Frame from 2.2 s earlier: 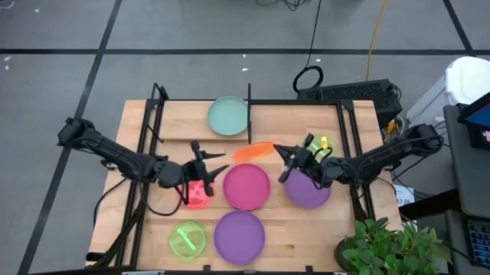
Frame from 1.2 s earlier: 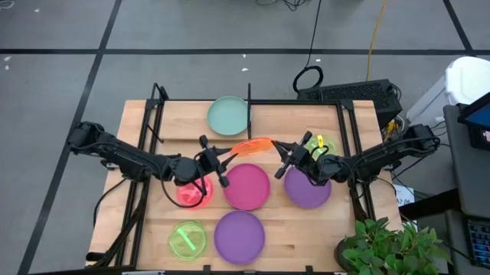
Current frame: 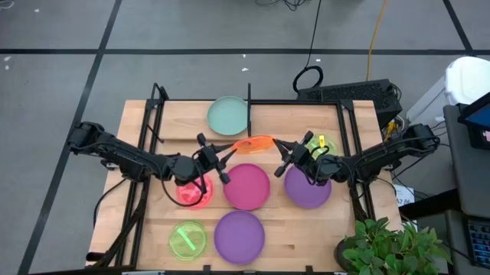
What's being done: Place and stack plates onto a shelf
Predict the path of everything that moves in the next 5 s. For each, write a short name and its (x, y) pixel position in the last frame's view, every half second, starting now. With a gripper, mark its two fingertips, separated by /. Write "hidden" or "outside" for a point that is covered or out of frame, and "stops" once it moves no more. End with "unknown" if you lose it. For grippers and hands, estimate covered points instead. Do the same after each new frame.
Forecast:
translucent orange plate: (253, 145) (253, 145) (251, 140) (245, 135) (224, 124) (202, 113) (182, 108) stops
robot's left gripper: (234, 144)/(236, 149) (235, 146)/(235, 147) (234, 145)/(234, 145) (229, 131)/(229, 131) (198, 115)/(198, 115) (182, 112)/(182, 112) (165, 112)/(165, 112) (169, 117)/(169, 117) (167, 115)/(168, 115) (166, 114)/(166, 114) (164, 121)/(164, 121)
robot's right gripper: (273, 139)/(273, 139) (274, 138)/(274, 138) (271, 141)/(276, 136) (264, 153)/(270, 142) (268, 156)/(272, 143) (272, 155)/(277, 141) stops

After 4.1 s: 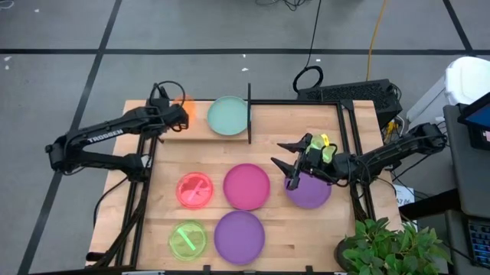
translucent orange plate: (179, 111) (180, 110) (181, 110) (182, 110) (186, 118) (189, 122) (189, 122) (189, 122) (189, 122) (193, 128) (192, 128)
robot's left gripper: (168, 117)/(168, 117) (165, 116)/(166, 116) (166, 120)/(166, 120) (172, 120)/(172, 120) (170, 121)/(173, 120) (171, 122)/(174, 122) (186, 134)/(189, 135) (194, 140)/(196, 141) (191, 134)/(194, 135) (197, 137)/(200, 138) (202, 146)/(204, 147)

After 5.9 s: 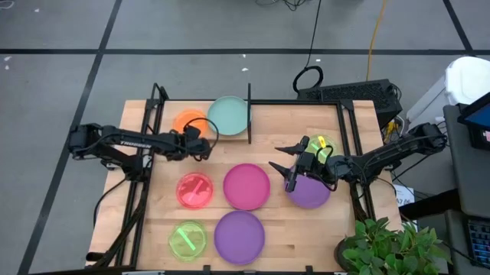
robot's left gripper: (194, 139)/(197, 140) (190, 133)/(193, 135) (197, 134)/(200, 135) (194, 130)/(197, 131) (194, 130)/(196, 131) (191, 131)/(193, 133) (196, 127)/(198, 129) (210, 131)/(212, 134) (213, 154)/(214, 157) (212, 181)/(213, 184) (210, 186)/(211, 189)
robot's right gripper: (269, 161)/(274, 148) (269, 161)/(274, 148) (269, 161)/(274, 148) (269, 161)/(274, 147) (269, 161)/(274, 147) (269, 161)/(274, 147) (269, 161)/(274, 147) (268, 168)/(271, 155) (267, 180)/(268, 166) (262, 192)/(262, 179) (278, 200)/(275, 188)

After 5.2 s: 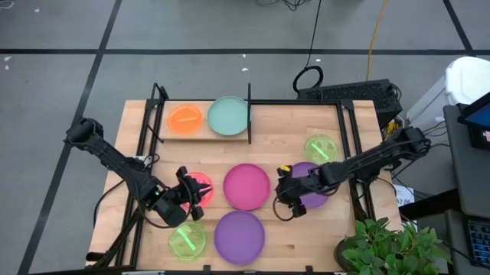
magenta plate: (247, 186) (247, 186) (248, 184) (247, 169) (237, 149) (229, 117) (222, 96) (215, 106) (215, 112) (220, 113) (223, 112)
robot's left gripper: (210, 185)/(211, 189) (210, 185)/(211, 189) (210, 185)/(211, 189) (210, 184)/(211, 187) (192, 166)/(193, 170) (189, 162)/(190, 166) stops
robot's right gripper: (277, 200)/(274, 190) (269, 202)/(265, 195) (266, 194)/(265, 193) (260, 189)/(260, 189) (249, 171)/(249, 171) (240, 138)/(240, 138) (232, 121)/(232, 121) (224, 129)/(224, 129) (224, 133)/(224, 133) (226, 133)/(226, 133) (230, 134)/(230, 133)

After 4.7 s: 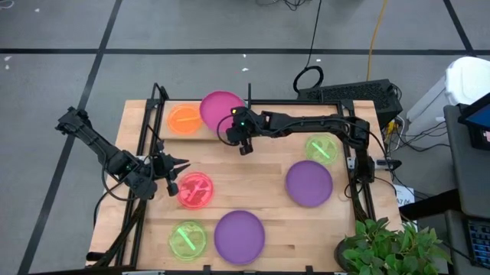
robot's left gripper: (189, 161)/(190, 165) (189, 161)/(190, 165) (189, 161)/(190, 165) (189, 162)/(190, 165) (189, 162)/(190, 166) (190, 164)/(190, 167) (190, 169)/(191, 173) (195, 176)/(196, 179) (198, 178)/(199, 181) (200, 174)/(201, 177) (200, 173)/(201, 176)
robot's right gripper: (228, 132)/(228, 132) (231, 133)/(231, 133) (231, 133)/(231, 131) (232, 134)/(231, 130) (229, 139)/(228, 135) (237, 158)/(236, 153) (247, 171)/(247, 166) (265, 170)/(265, 165) (291, 155)/(292, 151) (298, 150)/(301, 146) (298, 146)/(301, 143)

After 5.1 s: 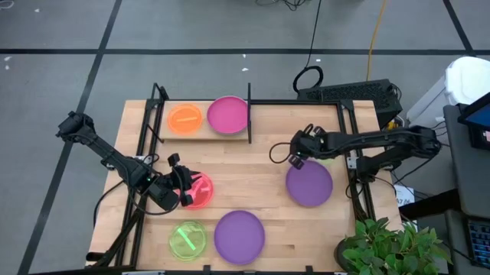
translucent green plate: (321, 150) (321, 150) (321, 150) (321, 150) (321, 150) (322, 149) (321, 146) (314, 139) (300, 127) (283, 142) (260, 169)
robot's left gripper: (200, 173)/(201, 176) (200, 173)/(201, 176) (200, 173)/(201, 176) (200, 173)/(201, 176) (200, 173)/(201, 176) (200, 174)/(201, 177) (200, 174)/(201, 178) (200, 174)/(201, 178) (199, 174)/(200, 177) (200, 171)/(202, 174) (209, 179)/(209, 183)
robot's right gripper: (298, 147)/(301, 143) (297, 146)/(302, 143) (301, 147)/(307, 143) (303, 147)/(309, 144) (303, 148)/(309, 145) (304, 149)/(309, 147) (307, 148)/(307, 148) (303, 145)/(303, 145) (295, 138)/(295, 138) (282, 154)/(282, 154) (269, 182)/(269, 182)

